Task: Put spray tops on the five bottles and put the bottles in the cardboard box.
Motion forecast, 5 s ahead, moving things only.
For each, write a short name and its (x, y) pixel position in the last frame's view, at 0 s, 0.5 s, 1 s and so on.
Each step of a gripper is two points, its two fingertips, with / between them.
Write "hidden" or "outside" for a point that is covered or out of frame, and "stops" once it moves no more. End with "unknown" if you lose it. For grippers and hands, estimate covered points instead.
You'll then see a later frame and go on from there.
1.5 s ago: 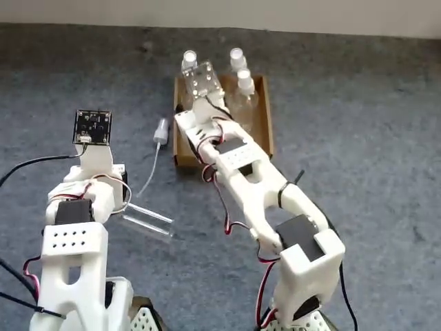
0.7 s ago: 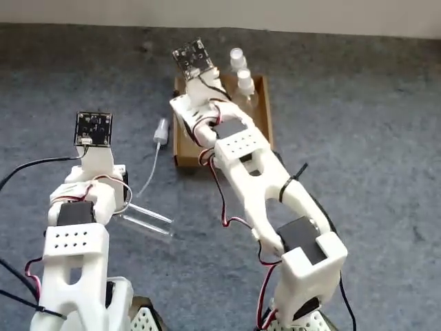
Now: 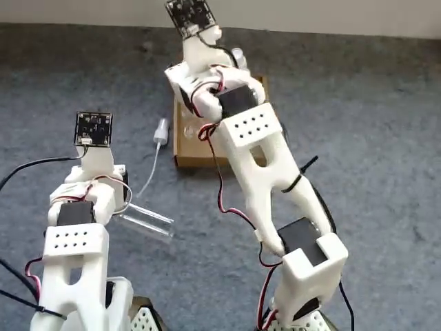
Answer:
clear plastic bottle: (142, 219) hidden hidden hidden (162, 224) (185, 209) (270, 217) (322, 222) (320, 226) (320, 228) (334, 235)
white spray top with tube: (157, 148) (157, 148) (157, 148) (157, 148) (157, 148) (157, 148) (157, 148) (157, 148) (157, 149) (149, 146) (137, 168)
left gripper: (101, 171)/(121, 172) outside outside outside outside outside outside (134, 133)/(157, 139) (145, 132)/(166, 137) (146, 134)/(160, 139) (136, 152)/(148, 157)
right gripper: (181, 81)/(212, 74) (162, 142)/(188, 130) (143, 202)/(163, 185) (141, 227)/(157, 209) (150, 229)/(164, 212) (180, 219)/(195, 203) (264, 225)/(282, 219) (314, 229)/(335, 229) (311, 233)/(332, 233) (311, 236)/(331, 236) (324, 242)/(345, 243)

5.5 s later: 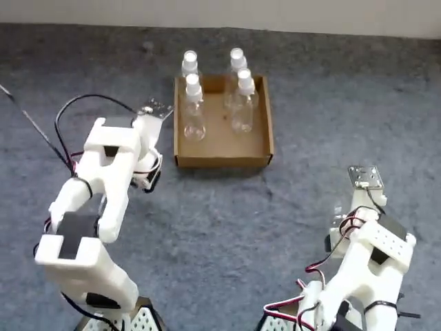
clear plastic bottle: (340, 238) (338, 237) (337, 237) (339, 235) (354, 228) (359, 221) (368, 206) hidden hidden hidden hidden
white spray top with tube: (127, 183) (112, 190) (105, 193) (112, 193) (147, 198) (159, 211) (157, 218) stops
left gripper: (130, 178)/(143, 185) (108, 178)/(121, 185) (101, 178)/(114, 186) (111, 181)/(127, 187) (146, 187)/(160, 194) (159, 198)/(172, 206) (158, 205)/(172, 212) stops
right gripper: (329, 244)/(349, 246) (327, 244)/(348, 245) (327, 244)/(347, 245) (329, 242)/(350, 244) (342, 231)/(363, 233) (345, 222)/(366, 225) (355, 205)/(376, 210) (359, 201)/(379, 208) (352, 212)/(372, 219) (353, 209)/(373, 215) (354, 206)/(375, 212)

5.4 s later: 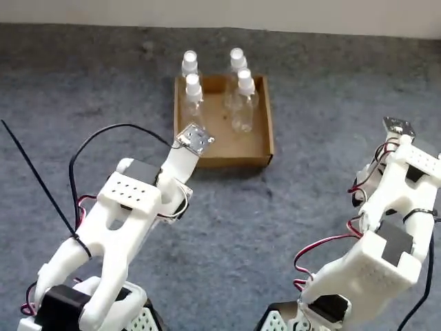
clear plastic bottle: hidden hidden hidden hidden hidden hidden hidden hidden (203, 298) (207, 301) (218, 299)
white spray top with tube: (157, 220) hidden hidden hidden hidden hidden (123, 156) (99, 167) (76, 178) (76, 184) (78, 185)
left gripper: (158, 207)/(172, 214) (157, 195)/(170, 202) (155, 184)/(168, 190) (153, 172)/(167, 179) (135, 163)/(152, 164) (118, 153)/(137, 149) (100, 143)/(123, 134) (82, 157)/(101, 149) (64, 170)/(79, 165) (65, 177)/(80, 173) (66, 178)/(80, 175)
right gripper: (355, 203)/(376, 209) (342, 185)/(364, 188) (328, 167)/(352, 168) (315, 148)/(340, 147) (263, 175)/(287, 170) (210, 201)/(234, 192) (158, 228)/(181, 215) (166, 247)/(189, 233) (175, 266)/(197, 250) (184, 286)/(204, 273) (206, 279)/(223, 268)

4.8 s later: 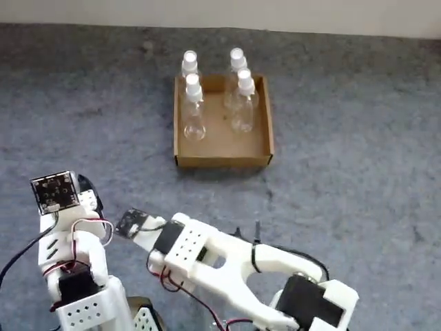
clear plastic bottle: (209, 302) (233, 295) (217, 283) (217, 289) (212, 290) (230, 257) (347, 214) (372, 195) hidden hidden hidden
white spray top with tube: (77, 185) (79, 185) (79, 185) (77, 184) (76, 184) (76, 184) (76, 184) (76, 184) (76, 184) (76, 184) (86, 180)
left gripper: (65, 178)/(80, 174) (67, 178)/(81, 175) (67, 178)/(81, 175) (65, 177)/(79, 173) (65, 177)/(79, 173) (65, 177)/(79, 173) (65, 177)/(79, 173) (65, 177)/(79, 173) (65, 177)/(79, 173) (65, 177)/(79, 173) (74, 171)/(90, 168)
right gripper: (189, 290)/(207, 276) (231, 263)/(248, 255) (240, 241)/(262, 231) (218, 290)/(229, 265) (214, 299)/(212, 276) (233, 269)/(235, 248) (329, 226)/(351, 215) (350, 200)/(372, 191) (349, 185)/(371, 182) (338, 202)/(358, 202) (298, 203)/(319, 199)

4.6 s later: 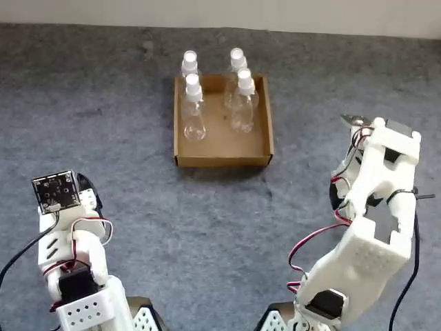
clear plastic bottle: hidden hidden hidden (215, 191) (192, 201) (183, 204) (178, 208) (184, 204) (191, 198) (204, 190) (211, 193)
white spray top with tube: (76, 184) (88, 179) (99, 174) (108, 162) (105, 126) (107, 134) (109, 132) (115, 134) (142, 144) (168, 155) (185, 165)
left gripper: (65, 177)/(79, 173) (76, 169)/(93, 167) (88, 162)/(107, 161) (94, 148)/(115, 146) (77, 107)/(100, 94) (80, 122)/(101, 108) (81, 121)/(102, 107) (89, 123)/(111, 110) (121, 131)/(145, 123) (150, 141)/(173, 138) (168, 150)/(191, 153)
right gripper: (335, 206)/(356, 207) (288, 202)/(310, 197) (242, 198)/(265, 187) (199, 197)/(222, 180) (170, 206)/(194, 186) (161, 208)/(184, 188) (156, 212)/(179, 192) (161, 207)/(185, 188) (166, 199)/(193, 182) (176, 191)/(208, 174) (187, 198)/(216, 178)

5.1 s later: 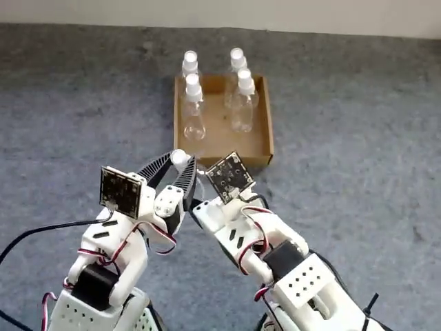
clear plastic bottle: (213, 194) (214, 195) (214, 196) (214, 194) (212, 197) (206, 205) (209, 196) (218, 149) (201, 123) (213, 122) (224, 120)
white spray top with tube: (188, 168) (192, 171) (198, 171) (201, 166) (198, 170) (186, 182) (189, 168) (207, 119) (191, 90) (205, 90) (219, 90)
left gripper: (172, 152)/(194, 157) (177, 155)/(200, 160) (184, 161)/(207, 169) (168, 163)/(194, 172) (134, 154)/(165, 160) (146, 148)/(175, 154) (168, 159)/(199, 172) (164, 165)/(197, 179) (163, 165)/(204, 185) (150, 160)/(182, 173) (137, 155)/(159, 162)
right gripper: (189, 200)/(218, 179) (193, 201)/(220, 180) (196, 201)/(222, 181) (194, 196)/(222, 180) (187, 192)/(218, 180) (176, 206)/(207, 187) (183, 201)/(212, 178) (197, 149)/(228, 135) (180, 130)/(213, 116) (189, 125)/(224, 112) (199, 121)/(236, 108)

